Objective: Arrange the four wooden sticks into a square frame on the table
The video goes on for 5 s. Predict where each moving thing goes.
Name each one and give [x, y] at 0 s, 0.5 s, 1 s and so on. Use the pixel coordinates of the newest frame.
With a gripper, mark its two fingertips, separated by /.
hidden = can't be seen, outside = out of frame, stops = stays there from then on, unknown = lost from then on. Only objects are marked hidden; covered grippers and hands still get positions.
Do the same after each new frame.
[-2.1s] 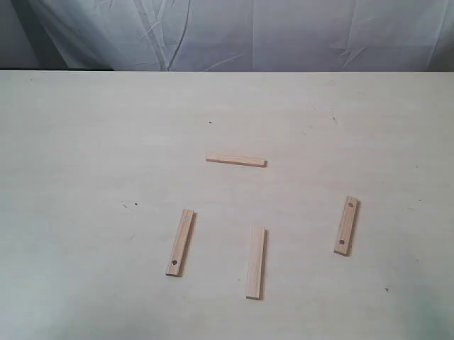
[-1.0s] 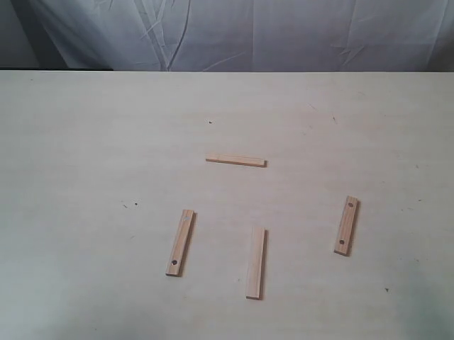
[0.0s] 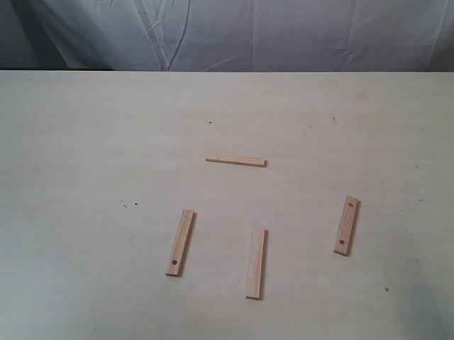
plain wooden stick: [255, 263] [255, 263] [255, 263] [255, 263] [255, 263] [255, 263] [255, 263] [255, 263] [255, 229] [238, 153] [210, 157]
robot's left gripper: outside outside outside [101, 173]/[101, 173] [232, 219]/[232, 219] [256, 236]/[256, 236] [258, 249]/[268, 253] [243, 258]/[269, 267] [254, 238]/[268, 244] [221, 135]/[235, 137] [207, 161]/[220, 163]

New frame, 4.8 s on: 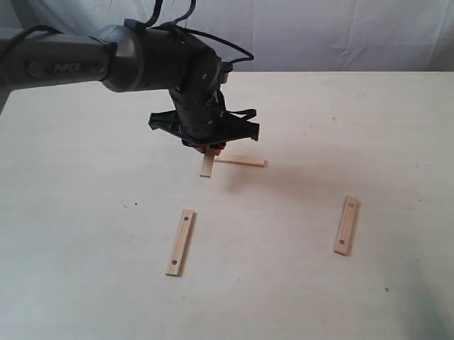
plain wooden stick: [210, 151] [211, 166] [211, 166] [214, 172] stops
robot's left gripper: [207, 150]/[220, 151] [208, 165]/[220, 167] [209, 165]/[221, 167] [211, 171]/[223, 173] [218, 170]/[230, 170] [214, 171]/[228, 172] [209, 157]/[222, 159] [182, 130]/[182, 130] [144, 152]/[145, 152] [108, 171]/[108, 171] [108, 179]/[108, 179]

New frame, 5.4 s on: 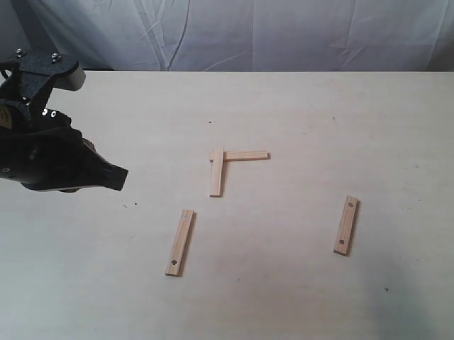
wooden stick with two dots: [346, 225] [346, 225] [346, 225] [335, 209] [307, 169] [275, 156] [259, 163] [260, 166] [262, 168] stops
wooden stick with two dots: [180, 242] [180, 242] [180, 242] [180, 242] [180, 242] [180, 242] [180, 242] [180, 242] [180, 242] [180, 242] [192, 228]
robot's left gripper: [109, 177]/[109, 177] [112, 176]/[112, 177] [112, 176]/[112, 177] [114, 171]/[114, 171] [115, 168]/[115, 168] [83, 147]/[84, 147] [83, 144]/[83, 144] [83, 144]/[83, 144] [82, 144]/[83, 144] [61, 137]/[61, 137] [26, 131]/[27, 131]
robot's right gripper: outside [396, 166]/[396, 166] [335, 206]/[359, 215] [338, 222]/[358, 229] [318, 182]/[332, 185] [257, 148]/[270, 149] [247, 161]/[259, 161] [254, 165]/[266, 165] [249, 164]/[271, 165] [206, 168]/[231, 167] [158, 221]/[187, 218]

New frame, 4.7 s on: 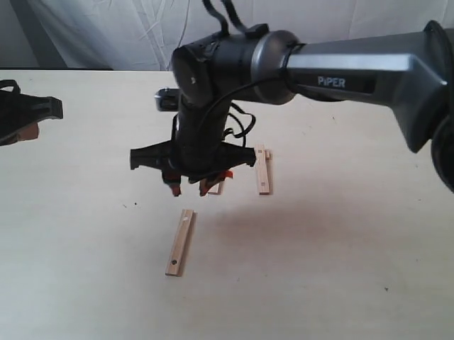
wooden stick with two dots: [180, 242] [200, 218] [220, 193] [240, 169] [238, 172] [236, 176] [234, 181] stops
robot's left gripper: [36, 132]/[36, 132] [28, 131]/[28, 131] [29, 131]/[29, 130] [29, 129]/[29, 129] [30, 127]/[30, 127] [31, 127]/[31, 127] [31, 127]/[31, 127] [33, 127]/[33, 127] [65, 133]/[66, 133] stops
robot's right gripper: [176, 192]/[203, 190] [163, 235]/[191, 232] [174, 240]/[189, 239] [228, 170]/[241, 166] [233, 177]/[235, 166] [232, 181]/[233, 170] [232, 186]/[234, 169] [243, 180]/[244, 179] [263, 171]/[263, 171] [349, 135]/[349, 135] [408, 113]/[408, 113]

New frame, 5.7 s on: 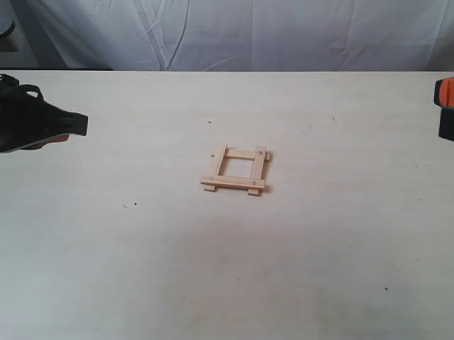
robot's left gripper: [67, 134]/[67, 134] [67, 133]/[67, 133] [67, 133]/[67, 133] [67, 132]/[67, 132] [67, 131]/[67, 131] [67, 131]/[67, 131] [47, 116]/[48, 116] outside outside stops
robot's right gripper: [438, 94]/[438, 94] outside outside outside outside stops

